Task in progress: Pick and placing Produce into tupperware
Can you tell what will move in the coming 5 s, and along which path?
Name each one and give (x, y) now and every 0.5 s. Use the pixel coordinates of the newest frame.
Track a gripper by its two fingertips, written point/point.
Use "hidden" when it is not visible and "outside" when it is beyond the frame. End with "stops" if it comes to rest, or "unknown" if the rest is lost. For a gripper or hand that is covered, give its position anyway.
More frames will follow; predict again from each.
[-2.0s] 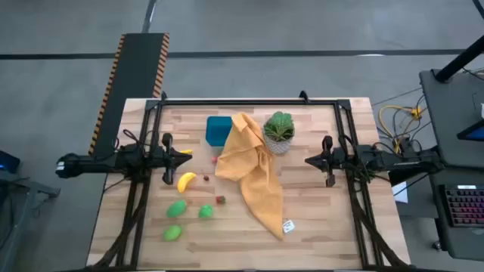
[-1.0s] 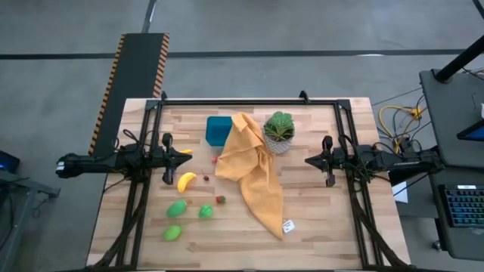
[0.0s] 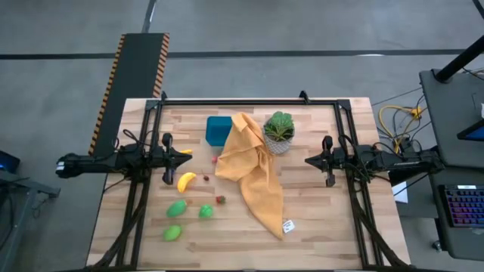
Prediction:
robot's left gripper: (192, 157)/(192, 157) (192, 157)/(192, 157) (192, 157)/(192, 157) (192, 157)/(192, 157) (192, 157)/(192, 157) (192, 156)/(192, 156) (189, 148)/(189, 154) (180, 138)/(180, 152) (188, 138)/(187, 152) (187, 140)/(185, 154) (185, 140)/(183, 154)
robot's right gripper: (305, 160)/(305, 160) (305, 160)/(305, 160) (305, 160)/(305, 160) (305, 160)/(305, 160) (305, 160)/(305, 160) (307, 158)/(307, 158) (313, 161)/(311, 152) (319, 171)/(309, 156) (271, 167)/(274, 156) (265, 174)/(272, 166) (263, 177)/(270, 168)

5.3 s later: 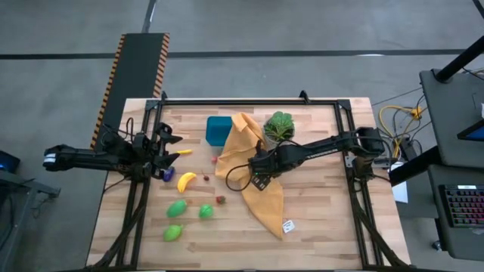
orange cloth: (252, 171) (252, 171) (250, 172) (255, 164) (249, 156) (259, 159) (275, 171) (291, 185) (308, 199) (299, 205) (293, 210)
small pink radish: (215, 160) (215, 160) (215, 160) (217, 160) hidden hidden hidden hidden (242, 160) stops
robot's right gripper: (263, 176)/(270, 168) (265, 176)/(269, 172) (264, 177)/(264, 177) (263, 157)/(263, 157) (262, 137)/(262, 137) (266, 123)/(266, 123) (263, 115)/(263, 115) (291, 130)/(291, 130) (324, 157)/(324, 157) (312, 197)/(312, 197) (324, 210)/(324, 210)

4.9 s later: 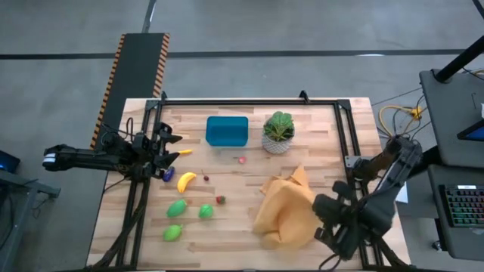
robot's right gripper: (318, 209)/(318, 209) (330, 218)/(330, 218) (332, 230)/(332, 230) (330, 235)/(331, 233) (308, 235)/(311, 223) (299, 236)/(301, 221) (313, 241)/(316, 228) (310, 232)/(314, 219) (287, 197)/(295, 186) (251, 227)/(250, 211) (249, 189)/(250, 175)

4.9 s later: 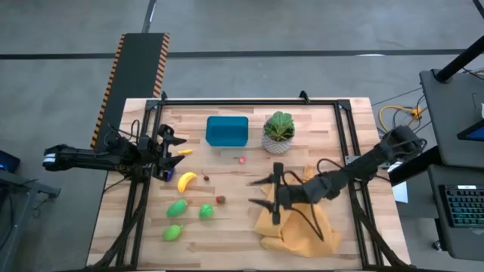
robot's left gripper: (188, 142)/(187, 156) (188, 142)/(188, 157) (190, 141)/(190, 156) (194, 137)/(197, 150) stops
robot's right gripper: (249, 196)/(250, 181) (259, 158)/(260, 145) (255, 156)/(256, 144) (248, 160)/(249, 148) (240, 165)/(240, 154) (239, 165)/(239, 155) (243, 166)/(243, 156) (241, 165)/(241, 155) stops

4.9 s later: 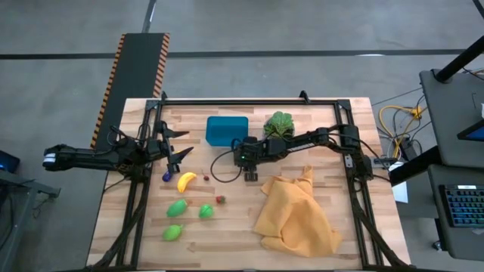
small pink radish: hidden hidden hidden (222, 163) (224, 153) (229, 134) (236, 124) hidden hidden hidden (224, 139)
robot's right gripper: (242, 163)/(241, 158) (240, 161)/(240, 158) (228, 160)/(229, 157) (220, 165)/(220, 162) (220, 158)/(220, 157) (231, 132)/(231, 131) (238, 127)/(238, 126) (238, 135)/(239, 134) (239, 136)/(240, 136) (239, 138)/(241, 134) (229, 148)/(230, 144)

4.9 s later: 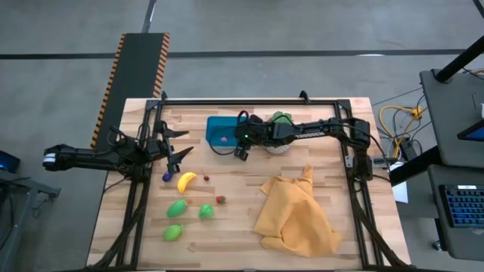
robot's left gripper: (190, 133)/(194, 147) (190, 133)/(194, 147) (191, 134)/(195, 147) (190, 133)/(194, 147) (190, 133)/(194, 147) (190, 133)/(194, 147) (189, 133)/(193, 146) (194, 142)/(195, 156) (208, 146)/(209, 160) (205, 142)/(208, 154) (187, 140)/(193, 150)
robot's right gripper: (235, 141)/(237, 137) (223, 165)/(222, 161) (269, 167)/(269, 163) (302, 169)/(301, 165) (311, 158)/(311, 154) (304, 152)/(305, 149) (302, 146)/(302, 143) stops

